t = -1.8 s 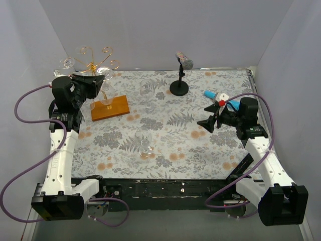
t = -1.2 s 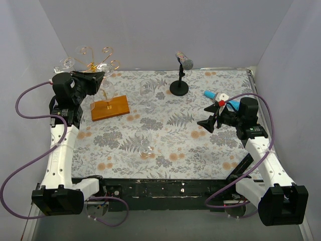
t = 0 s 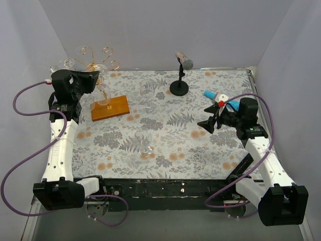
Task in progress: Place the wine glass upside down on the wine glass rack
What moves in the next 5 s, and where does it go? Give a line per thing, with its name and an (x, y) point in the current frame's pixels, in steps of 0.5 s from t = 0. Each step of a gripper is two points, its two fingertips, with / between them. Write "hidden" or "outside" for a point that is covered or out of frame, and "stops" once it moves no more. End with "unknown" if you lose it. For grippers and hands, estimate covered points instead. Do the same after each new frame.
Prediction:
clear wine glass: (102, 87) (96, 84) (97, 88) (102, 91) (103, 93) (105, 95) stops
robot's left gripper: (97, 73)/(97, 72) (91, 71)/(91, 70) (92, 76)/(92, 75) (97, 79)/(97, 78) (99, 80)/(99, 78) (100, 81)/(100, 75) (101, 83)/(100, 70) (103, 90)/(102, 73) (105, 93)/(105, 76) (107, 97)/(110, 82) (104, 100)/(111, 89)

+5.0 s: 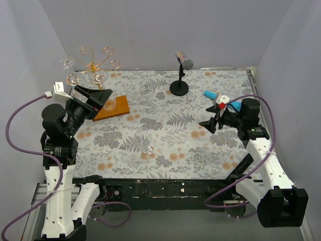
robot's left gripper: (103, 100)/(111, 90) (107, 108)/(118, 104) (107, 110)/(121, 110) (108, 112)/(122, 112) (107, 113)/(121, 112) (108, 114)/(122, 113) (108, 114)/(122, 113) (108, 114)/(122, 113) (107, 102)/(121, 102) (101, 65)/(118, 64) (108, 68)/(124, 65)
robot's right gripper: (199, 122)/(206, 110) (201, 123)/(207, 111) (203, 125)/(208, 112) (196, 127)/(199, 114) (191, 131)/(193, 117) (187, 133)/(188, 119) (187, 132)/(187, 118) (186, 133)/(187, 119) (186, 133)/(187, 119) (192, 128)/(194, 114) (192, 132)/(194, 118)

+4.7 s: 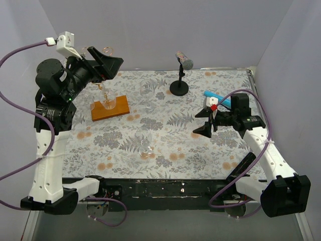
clear wine glass: (147, 93) (147, 93) (147, 93) (147, 93) (147, 93) (147, 93) (149, 94) (152, 96) (157, 101) (166, 107) (174, 111)
robot's left gripper: (105, 62)/(122, 58) (106, 68)/(123, 66) (109, 82)/(125, 81) (99, 92)/(116, 91) (97, 102)/(114, 102) (95, 106)/(112, 106) (94, 108)/(111, 108) (94, 110)/(111, 110) (100, 111)/(116, 113) (116, 117)/(127, 119) (126, 114)/(134, 116)
robot's right gripper: (193, 131)/(195, 117) (191, 133)/(193, 119) (179, 137)/(179, 124) (164, 118)/(167, 106) (157, 93)/(166, 86) (151, 83)/(160, 80) (151, 83)/(156, 81) (156, 84)/(158, 83) (163, 88)/(163, 88) (170, 94)/(171, 94) (182, 98)/(182, 98)

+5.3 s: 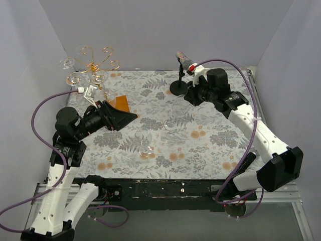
clear wine glass: (179, 111) (182, 109) (185, 109) (186, 108) (186, 105) (187, 103) (187, 92) (186, 89) (187, 87) (181, 84) (176, 81)
robot's left gripper: (129, 113)/(137, 114) (146, 117)/(157, 117) (149, 113)/(161, 113) (152, 110)/(164, 110) (154, 108)/(166, 108) (156, 109)/(168, 108) (161, 109)/(171, 104) (166, 107)/(172, 102) (167, 104)/(168, 103) (159, 101)/(160, 101) (150, 97)/(151, 96)
robot's right gripper: (185, 97)/(185, 97) (189, 97)/(190, 96) (192, 95)/(193, 95) (194, 95)/(194, 95) (194, 96)/(195, 96) (196, 91)/(196, 91) (197, 79)/(197, 78) (196, 76)/(196, 76) (197, 74)/(197, 74) (193, 79)/(199, 74) (194, 85)/(200, 76)

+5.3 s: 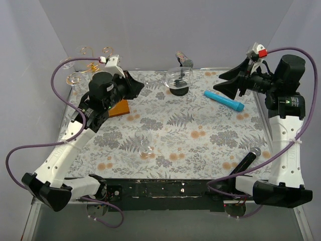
clear wine glass: (172, 79) (155, 57) (139, 35) (123, 31) (114, 31) (108, 38) (103, 46) (103, 51) (105, 54) (112, 57) (121, 61)
robot's left gripper: (141, 84)/(143, 84) (122, 46)/(123, 46) (113, 32)/(115, 32) (101, 28)/(103, 28) (94, 28)/(96, 28) (89, 33)/(90, 34) (91, 41)/(92, 42) (93, 47)/(94, 47) (95, 48)/(96, 49) (98, 50)/(100, 51) (103, 51)/(104, 52)
robot's right gripper: (212, 86)/(218, 76) (212, 94)/(216, 85) (205, 101)/(208, 93) (201, 108)/(203, 100) (197, 112)/(198, 105) (196, 116)/(196, 109) stops

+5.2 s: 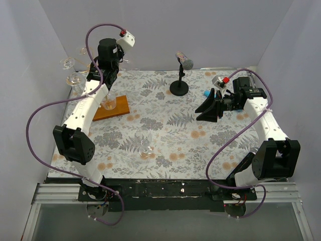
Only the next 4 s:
clear wine glass: (125, 63) (124, 64) (122, 65) (120, 69) (118, 74) (116, 76) stops
robot's left gripper: (106, 50)/(107, 51) (105, 46)/(106, 47) (102, 46)/(103, 47) (100, 47)/(102, 48) (100, 47)/(103, 49) (98, 46)/(104, 50) (96, 46)/(104, 50) (91, 42)/(103, 48) (90, 40)/(104, 46)

